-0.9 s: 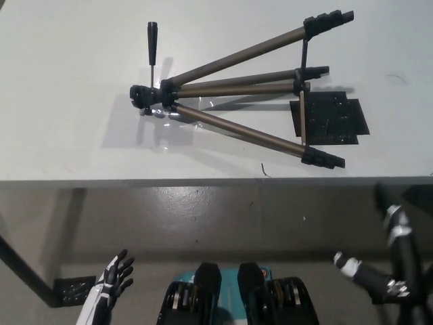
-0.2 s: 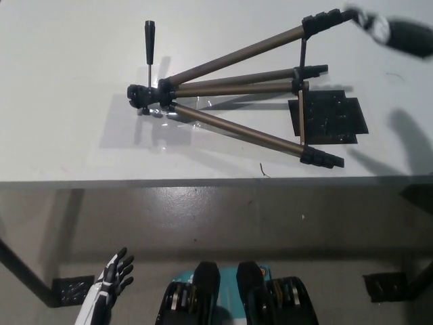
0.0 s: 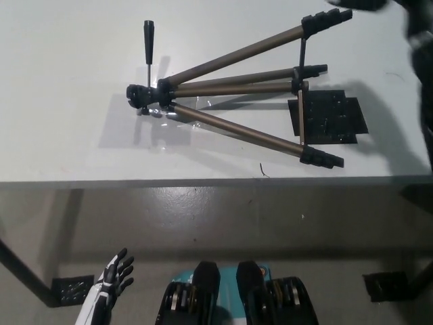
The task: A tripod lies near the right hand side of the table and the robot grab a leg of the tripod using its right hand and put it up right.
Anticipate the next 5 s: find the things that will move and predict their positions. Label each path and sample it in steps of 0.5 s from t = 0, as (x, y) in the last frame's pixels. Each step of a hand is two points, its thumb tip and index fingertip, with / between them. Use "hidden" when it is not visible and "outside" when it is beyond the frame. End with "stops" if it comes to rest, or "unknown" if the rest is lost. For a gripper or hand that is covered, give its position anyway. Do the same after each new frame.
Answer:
bronze and black tripod: (245, 90) (245, 90) (245, 90) (245, 90) (245, 90) (245, 90) (254, 69) (280, 17) (264, 6) (250, 42) (246, 53)
left robot hand: (113, 265)/(125, 249) (114, 265)/(126, 250) (113, 263)/(124, 248) (110, 266)/(121, 251) (110, 268)/(121, 253) (111, 269)/(122, 255) (113, 270)/(124, 255) (116, 271)/(126, 256) (119, 273)/(128, 258) (120, 275)/(128, 259) (120, 277)/(129, 261)
right robot hand: (328, 1)/(369, 0) (232, 19)/(254, 0) (195, 72)/(164, 7) (221, 83)/(190, 35) (260, 69)/(249, 49) (267, 66)/(254, 53) (287, 50)/(281, 43) (316, 3)/(329, 0) (308, 1)/(320, 0) (284, 55)/(291, 43) (269, 75)/(296, 39)

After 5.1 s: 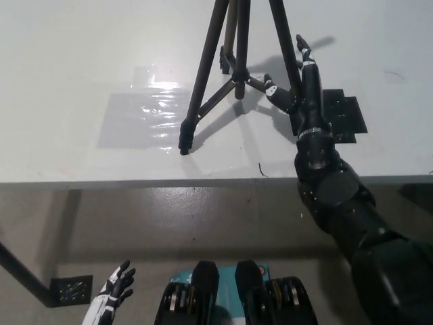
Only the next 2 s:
left robot hand: (120, 278)/(129, 261) (120, 280)/(129, 264) (120, 281)/(129, 265) (118, 287)/(129, 271) (117, 277)/(130, 261)
right robot hand: (267, 77)/(298, 36) (263, 59)/(311, 7) (296, 124)/(347, 59) (300, 282)/(341, 205) (299, 303)/(333, 230)

